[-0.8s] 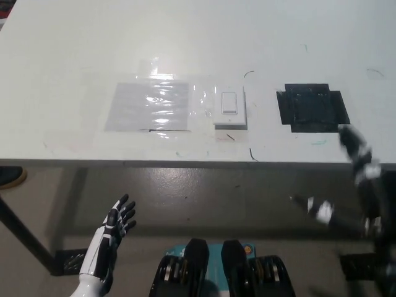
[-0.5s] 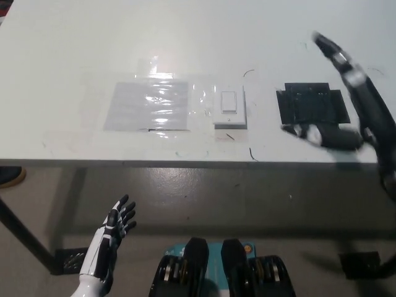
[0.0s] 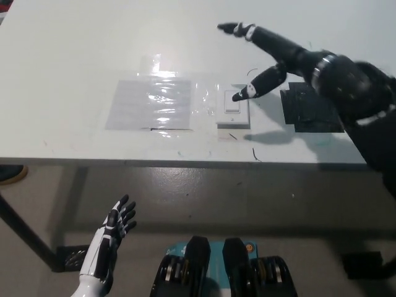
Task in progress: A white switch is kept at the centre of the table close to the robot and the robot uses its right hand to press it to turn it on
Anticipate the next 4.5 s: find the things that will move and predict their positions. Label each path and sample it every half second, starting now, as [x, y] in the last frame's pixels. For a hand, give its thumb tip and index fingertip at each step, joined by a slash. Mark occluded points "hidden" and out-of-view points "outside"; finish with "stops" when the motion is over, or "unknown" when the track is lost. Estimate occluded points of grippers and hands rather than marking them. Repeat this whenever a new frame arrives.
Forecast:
left robot hand: [114, 210]/[127, 196] [114, 207]/[128, 190] [114, 207]/[128, 190] [114, 207]/[128, 190] [114, 206]/[128, 189] [114, 205]/[128, 189] [113, 205]/[127, 189] [110, 203]/[125, 187] [110, 201]/[125, 185] [110, 199]/[125, 183]
right robot hand: [233, 99]/[218, 26] [243, 123]/[218, 69] [244, 137]/[214, 88] [246, 150]/[212, 104] [249, 156]/[215, 111] [240, 135]/[209, 81] [255, 164]/[235, 90] [283, 234]/[297, 156] [282, 252]/[308, 192] [277, 250]/[303, 191]

